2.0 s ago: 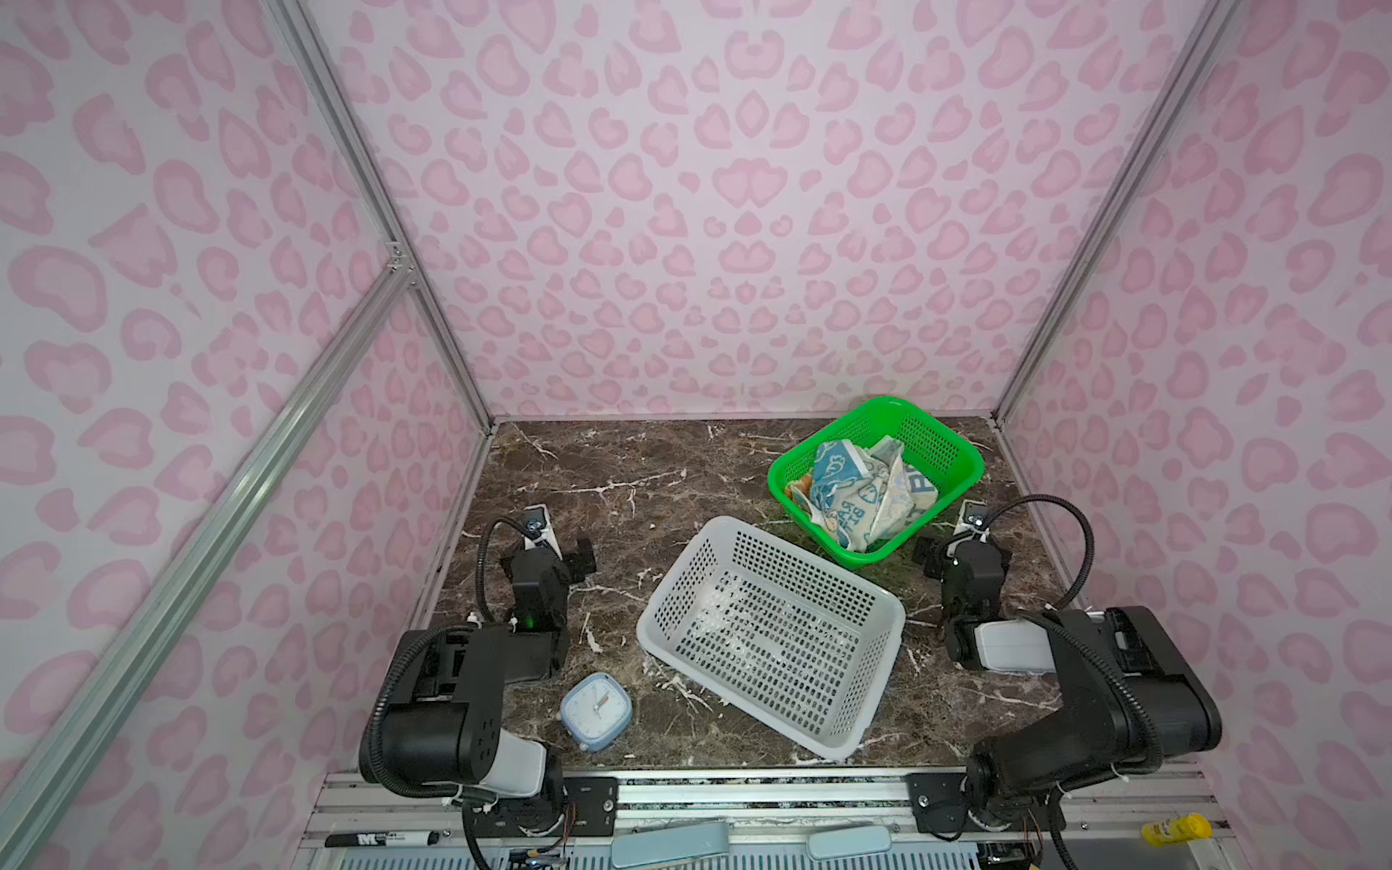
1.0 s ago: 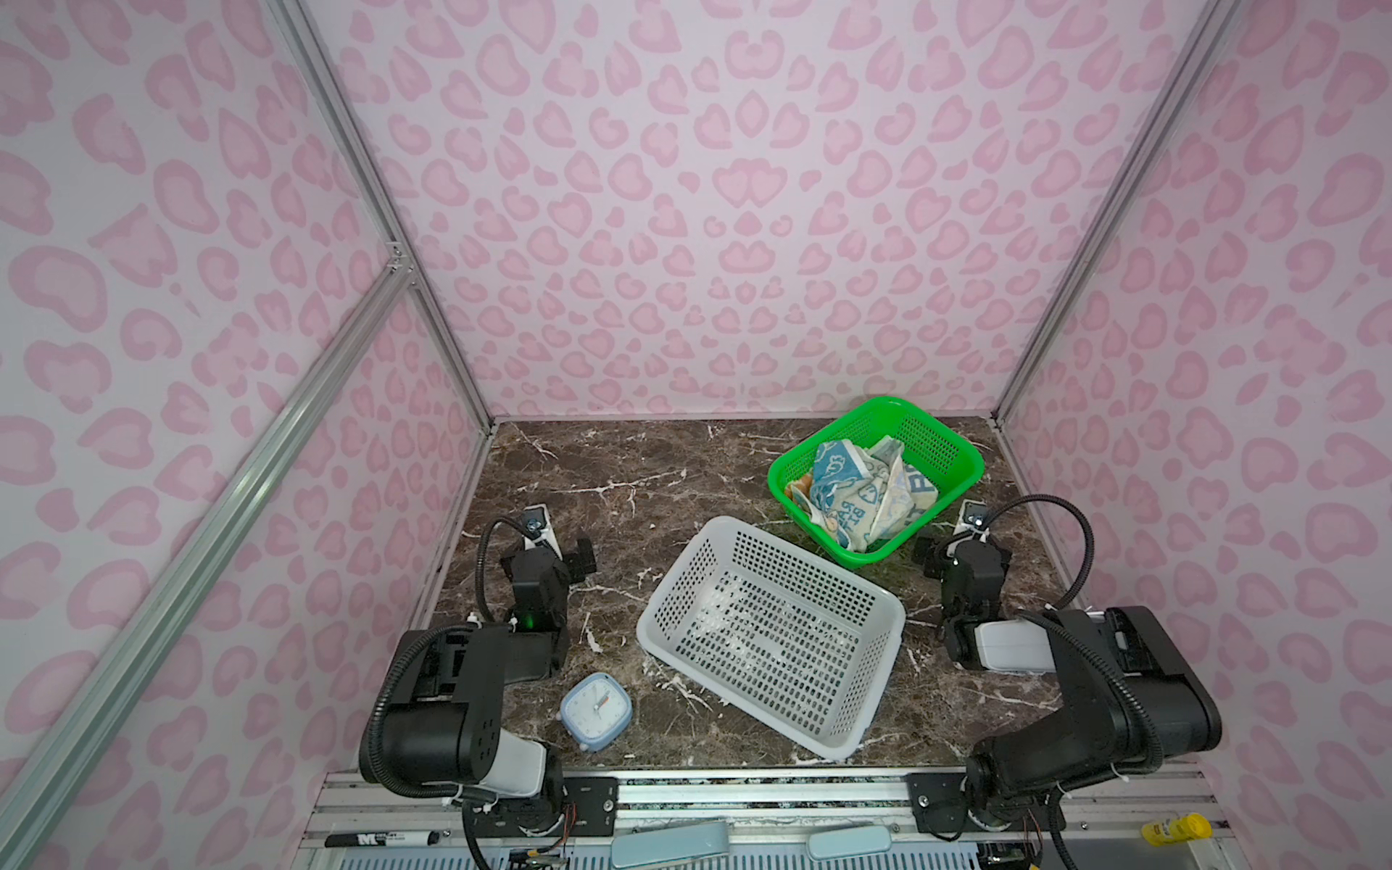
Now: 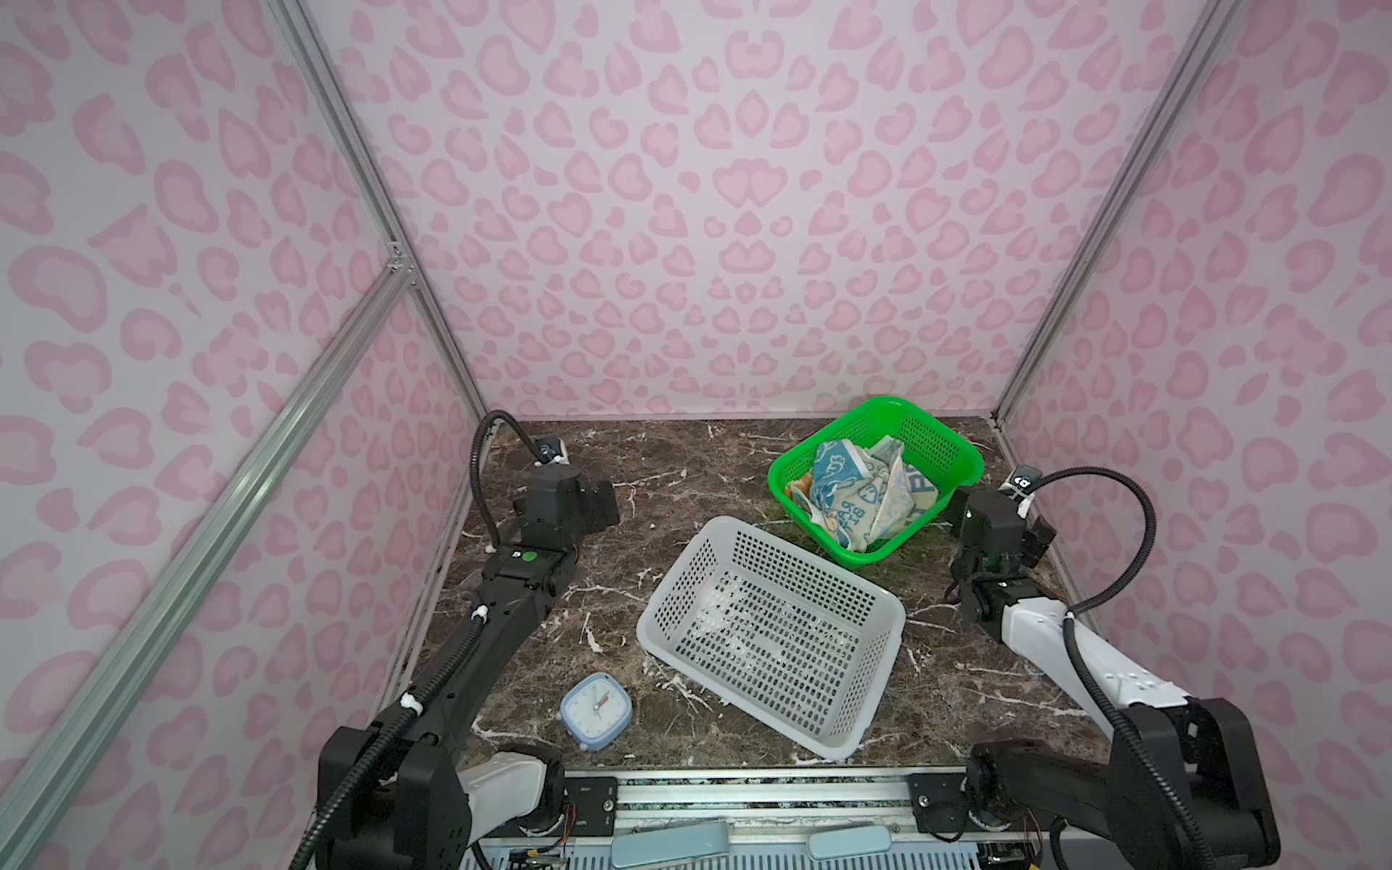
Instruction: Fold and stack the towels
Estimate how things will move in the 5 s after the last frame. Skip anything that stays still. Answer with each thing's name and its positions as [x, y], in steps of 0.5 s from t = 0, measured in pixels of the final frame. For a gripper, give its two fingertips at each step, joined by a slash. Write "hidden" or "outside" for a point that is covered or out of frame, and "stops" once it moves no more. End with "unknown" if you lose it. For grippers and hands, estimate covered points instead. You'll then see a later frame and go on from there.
white perforated basket: [770, 635] [770, 635] [770, 635] [764, 601] [728, 570] [661, 526] [632, 500] [627, 498] [610, 494] [589, 490] [574, 484]
blue and cream bunny towel: [859, 492] [859, 492] [859, 492] [857, 476] [855, 465] stops
orange and grey patterned towel: [861, 498] [861, 498] [861, 498] [861, 483] [859, 471] stops
robot's left gripper: [544, 496]/[599, 485] [638, 547]/[690, 551] [658, 568]/[691, 572] [665, 572]/[675, 574] [628, 554]/[636, 555] [548, 534]/[557, 533] [513, 513]/[539, 510] [484, 503]/[540, 487] [537, 548]/[587, 521] [552, 590]/[596, 558] [533, 592]/[572, 551]
robot's right gripper: [976, 490]/[1036, 518] [927, 502]/[986, 521] [878, 499]/[938, 505] [877, 503]/[937, 508] [873, 503]/[933, 508] [828, 507]/[885, 505] [764, 507]/[818, 499] [749, 480]/[803, 469] [709, 492]/[746, 487] [689, 503]/[696, 503] [657, 492]/[663, 493]

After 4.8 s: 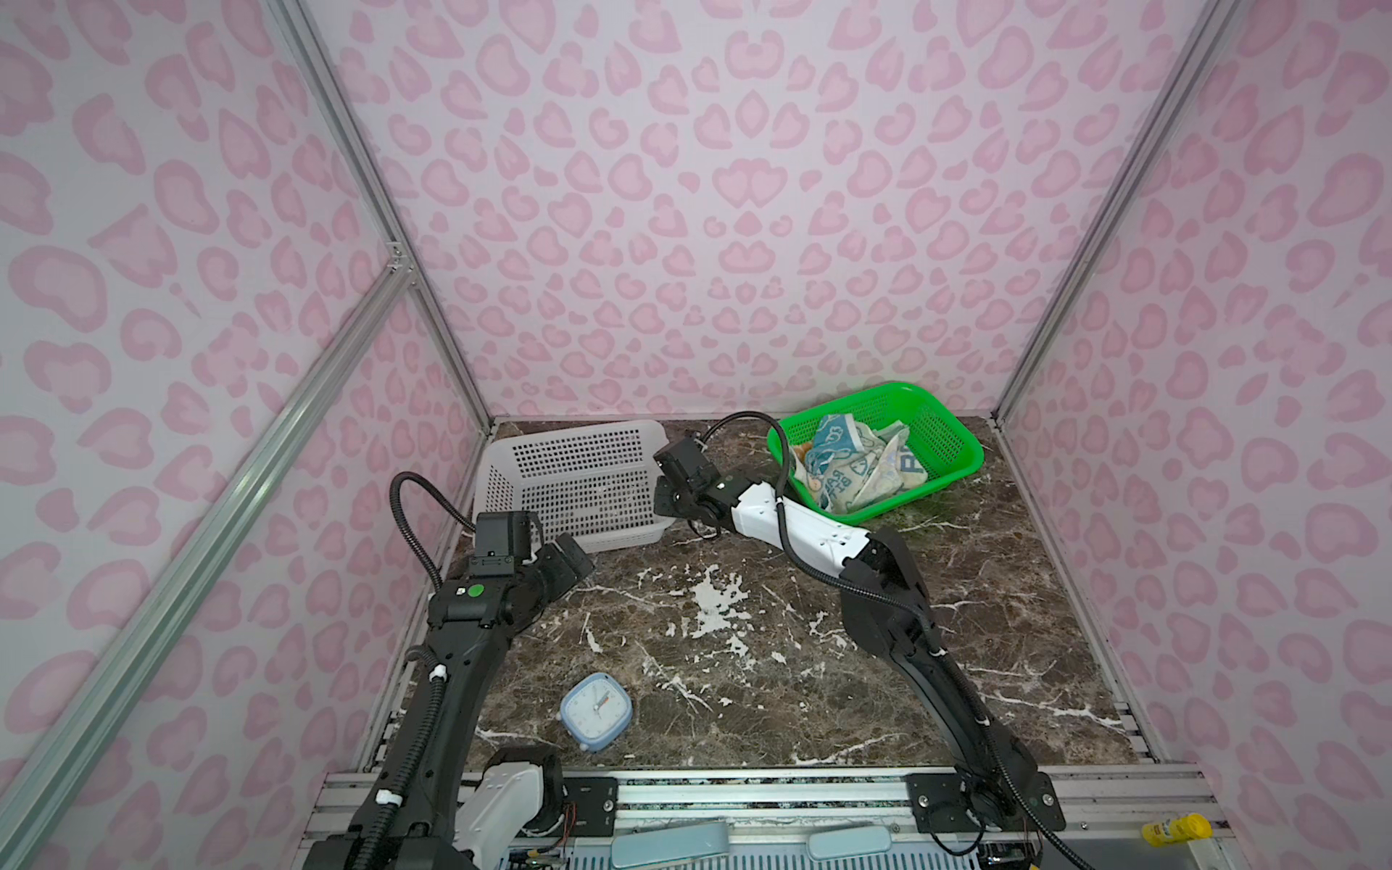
white perforated basket: [576, 487] [570, 480] [565, 474] [565, 474] [571, 474] [585, 474] [547, 474] stops
green plastic basket: [874, 455] [874, 455] [874, 455] [874, 455] [874, 455] [874, 455] [874, 455] [874, 455] [873, 459] [910, 487] [948, 513]
blue and cream bunny towel: [855, 463] [855, 463] [855, 463] [855, 463] [855, 463] [855, 463] [855, 463] [855, 463] [855, 466] [886, 493] [918, 518]
orange and grey patterned towel: [859, 470] [859, 470] [859, 470] [859, 470] [859, 470] [859, 470] [859, 470] [859, 470] [859, 473] [887, 499] [916, 524]
robot's left gripper: [542, 592]/[584, 555] [531, 585]/[564, 539] [537, 566]/[562, 517] [536, 554]/[551, 512] [543, 540]/[549, 520] [535, 515]/[536, 511] [512, 520]/[513, 515] [513, 550]/[521, 501] [583, 544]/[609, 501] [643, 532]/[676, 500] [682, 546]/[721, 520]
robot's right gripper: [664, 496]/[671, 497] [643, 486]/[656, 489] [643, 437]/[690, 446] [711, 486]/[763, 478] [731, 552]/[782, 533] [744, 525]/[796, 512] [779, 523]/[832, 516] [805, 501]/[857, 502] [789, 500]/[807, 498] [838, 552]/[874, 545] [914, 514]/[968, 534]

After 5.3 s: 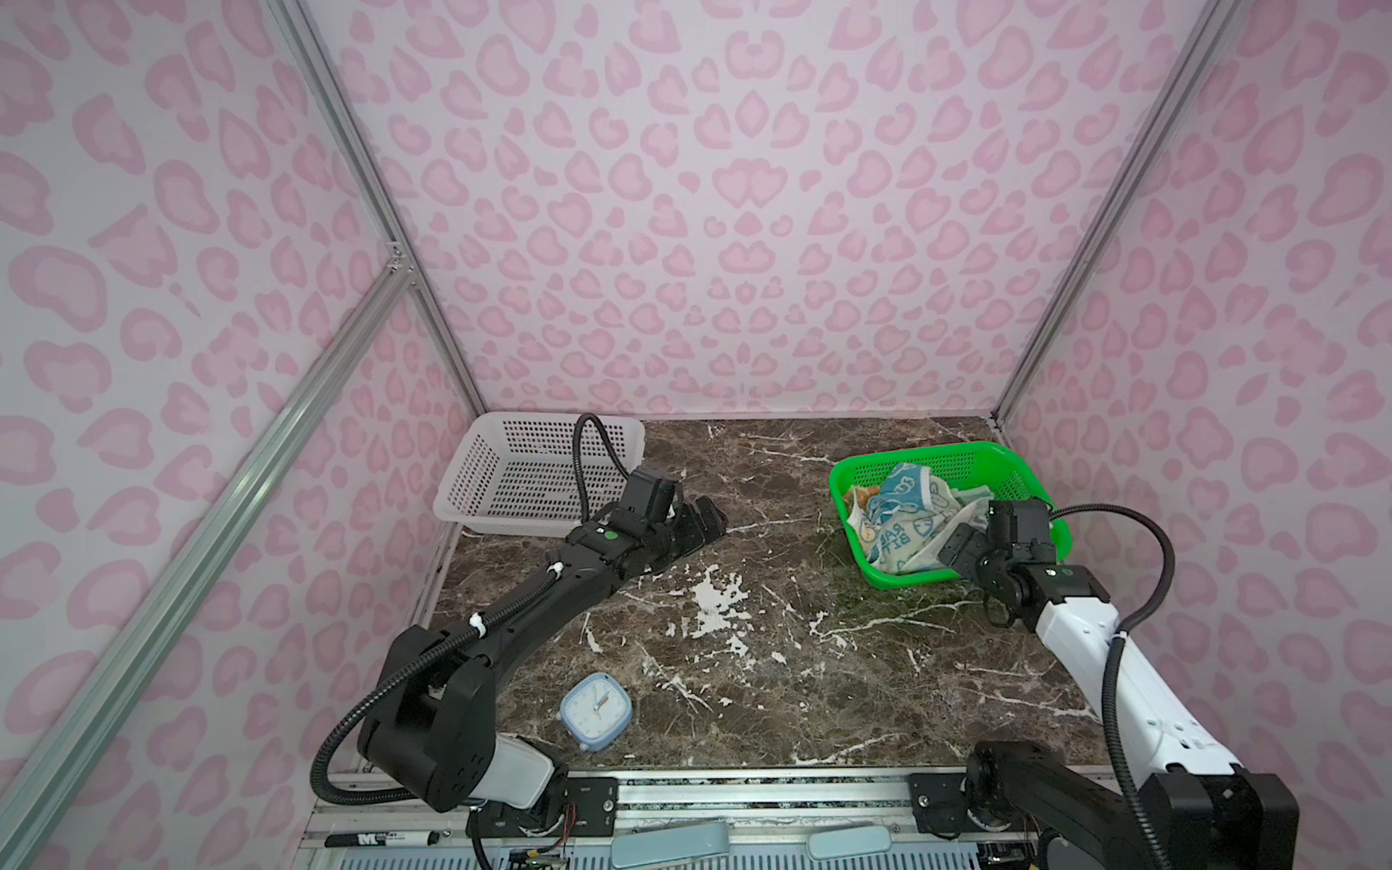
green plastic basket: [948, 513] [920, 512] [865, 508] [871, 506] [878, 506] [916, 503] [959, 500] [977, 502] stops
blue and cream bunny towel: [918, 518] [897, 518] [856, 518] [860, 521] [866, 524] [904, 524] [945, 521] [962, 523] [963, 525] [963, 526] [945, 482]
orange and grey patterned towel: [916, 524] [895, 523] [854, 519] [857, 518] [866, 516] [904, 512] [945, 509] [961, 509] stops
robot's left gripper: [685, 543]/[725, 519] [696, 545]/[736, 522] [695, 549]/[735, 526] [691, 548]/[732, 524] [679, 562]/[719, 537] [683, 563]/[723, 539] [696, 559]/[736, 536] [703, 553]/[743, 531] [733, 521]/[775, 507] [749, 524]/[791, 510] [732, 510]/[775, 499]
robot's right gripper: [952, 544]/[1005, 577] [946, 546]/[971, 563] [938, 520]/[950, 525] [831, 476]/[885, 483] [791, 492]/[821, 493] [836, 520]/[845, 519] [904, 516]/[910, 515] [897, 515]/[923, 510] [934, 481]/[987, 500] [937, 501]/[939, 502] [909, 416]/[911, 416]

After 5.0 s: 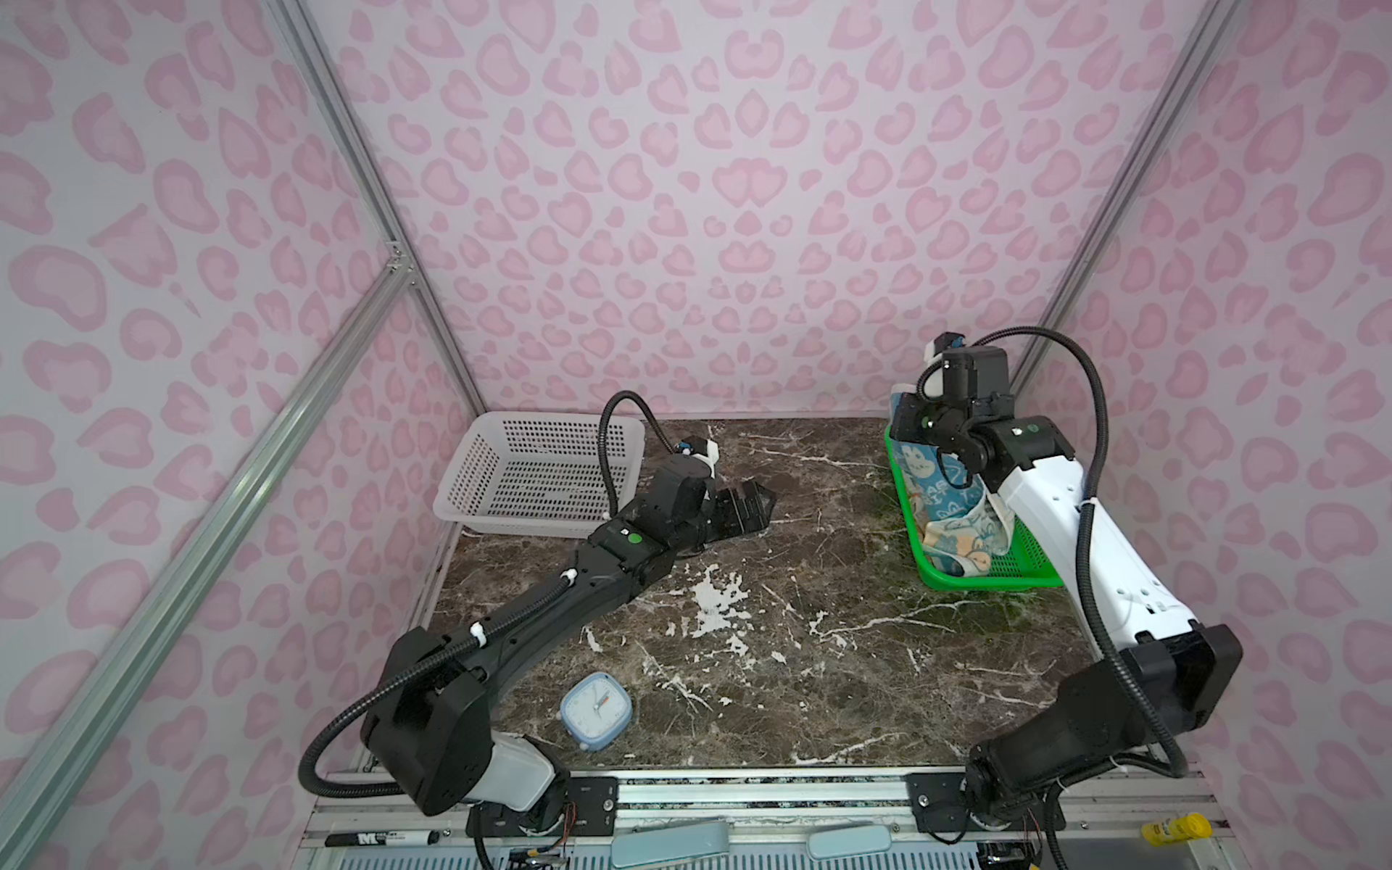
blue and cream bunny towel: [944, 478] [844, 439] [763, 473] [744, 531] [748, 538] [766, 531] [778, 525] [784, 522] [789, 519] [795, 518] [802, 519]
robot's left gripper: [730, 509]/[774, 498] [677, 515]/[722, 503] [667, 523]/[713, 509] [662, 529]/[709, 515] [639, 546]/[681, 522] [626, 564]/[665, 537] [654, 572]/[698, 552] [666, 576]/[711, 557] [665, 580]/[710, 563] [697, 587]/[727, 582] [702, 599]/[730, 599]
robot's right gripper: [902, 411]/[903, 412] [825, 372]/[826, 372] [771, 354]/[773, 354] [813, 438]/[841, 445] [723, 560]/[766, 557] [700, 582]/[741, 582] [789, 562]/[835, 561] [781, 627]/[814, 615] [793, 627]/[800, 624] [832, 621]/[833, 621] [839, 624]/[841, 624]

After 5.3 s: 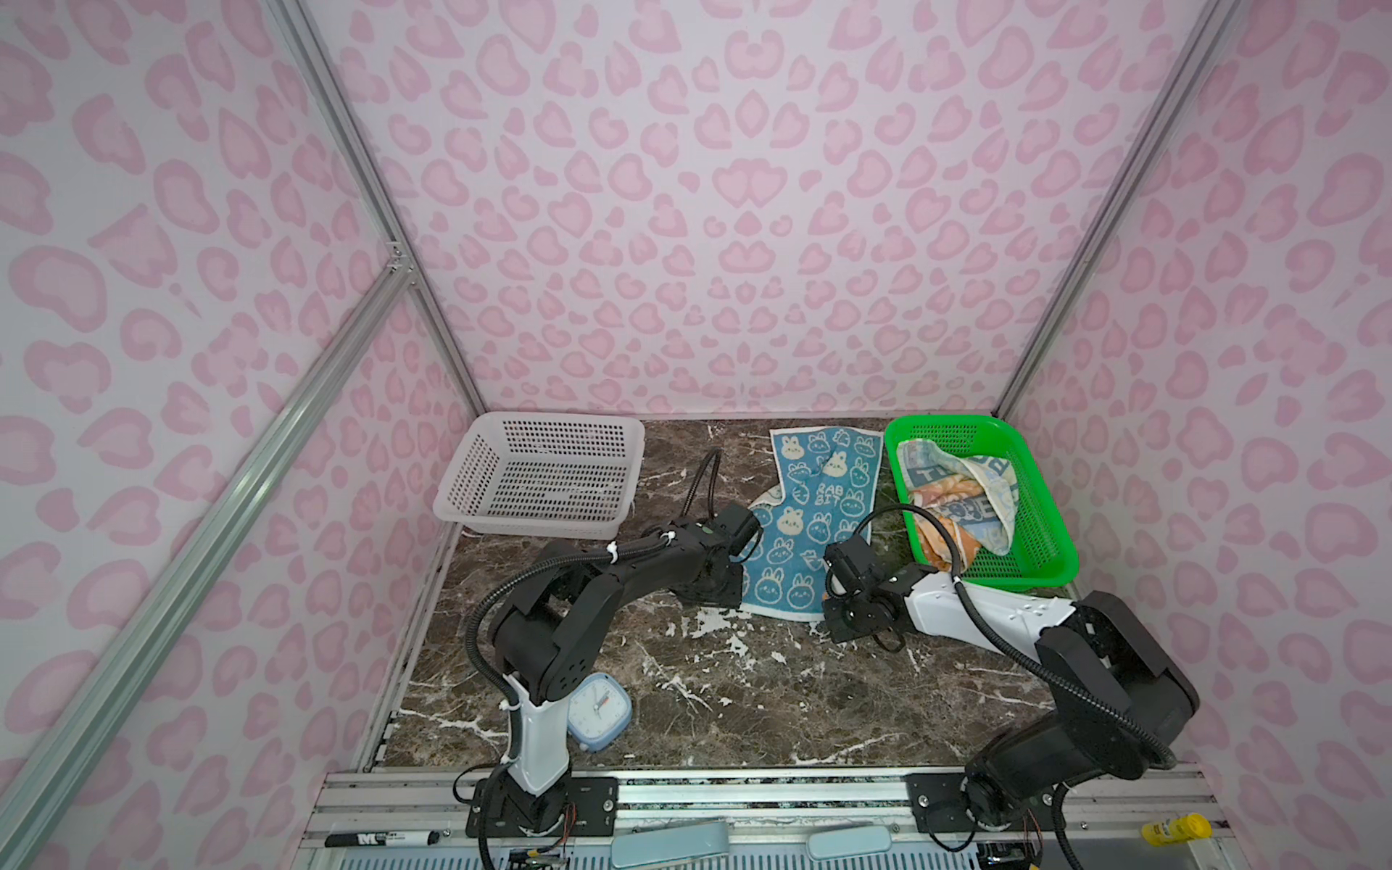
blue and cream bunny towel: [807, 520] [807, 513] [800, 489] [793, 469] [782, 484] [770, 545] [764, 558] stops
robot's left gripper: [706, 596]/[731, 597] [716, 597]/[728, 598] [735, 593]/[736, 593] [716, 427]/[716, 427] [668, 430]/[669, 430] [681, 417]/[682, 416] [697, 438]/[697, 438] [692, 537]/[693, 536] [700, 567]/[701, 567] [700, 607]/[701, 607] [698, 589]/[699, 589]
robot's right gripper: [839, 625]/[841, 624] [839, 624]/[841, 624] [836, 598]/[838, 598] [840, 433]/[841, 432] [863, 443]/[865, 442] [840, 433]/[842, 433] [816, 450]/[817, 450] [819, 539]/[820, 539] [831, 566]/[832, 566] [829, 616]/[830, 616] [820, 582]/[821, 582]

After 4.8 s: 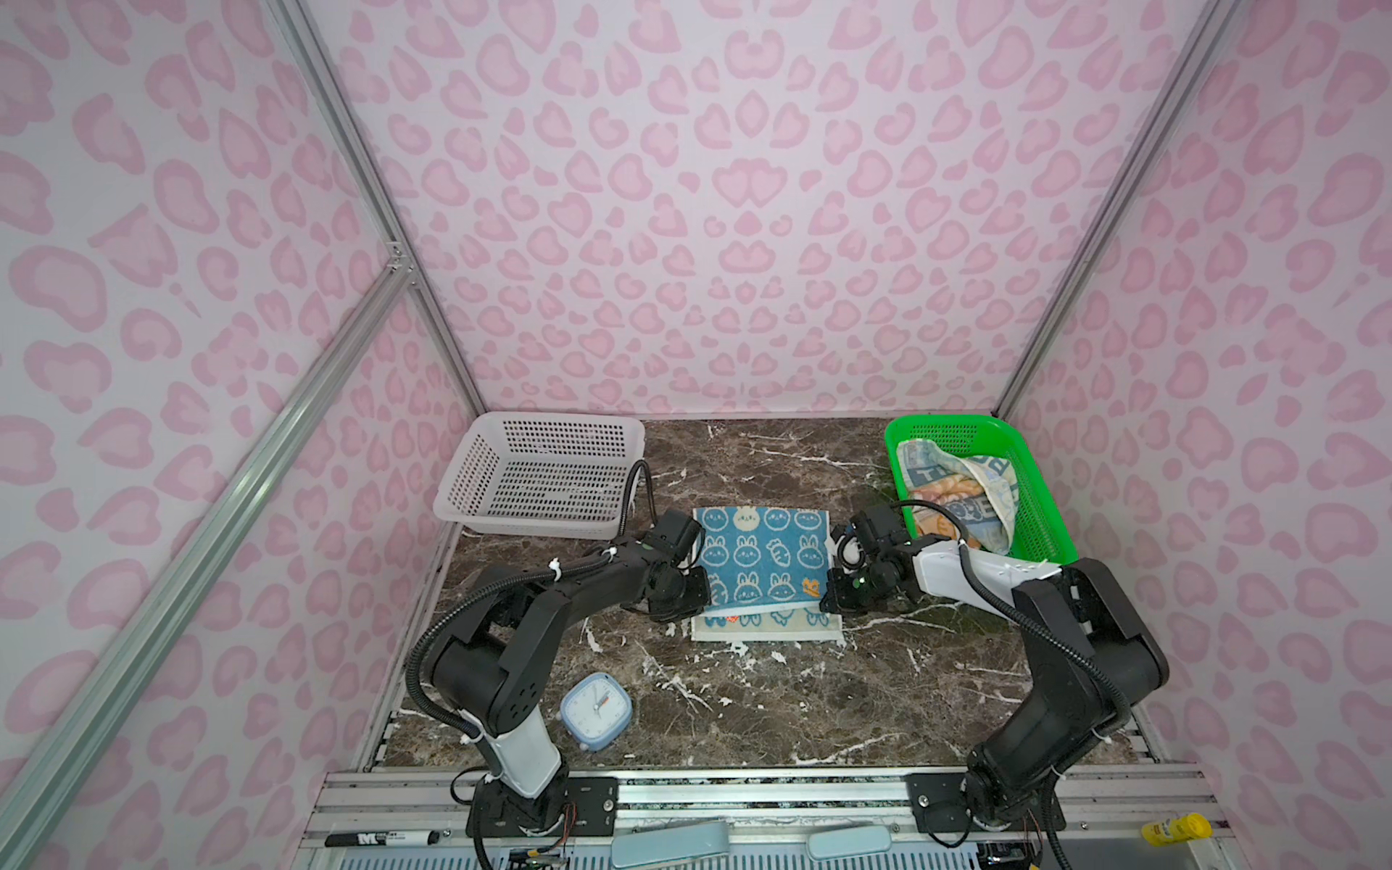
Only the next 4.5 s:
robot's left gripper: [699, 606]/[700, 606] [699, 576]/[700, 575] [701, 601]/[701, 601] [700, 610]/[703, 609] [704, 611]/[724, 608] [677, 586]/[728, 582] [705, 565]/[750, 549] [701, 590]/[745, 574] [706, 578]/[751, 566] [708, 590]/[752, 580]
robot's right gripper: [823, 608]/[825, 608] [827, 573]/[829, 573] [828, 604]/[830, 605] [826, 610]/[835, 611] [825, 606]/[844, 606] [803, 589]/[841, 593] [788, 599]/[823, 611] [799, 591]/[835, 601] [781, 493]/[810, 513] [770, 486]/[794, 510]

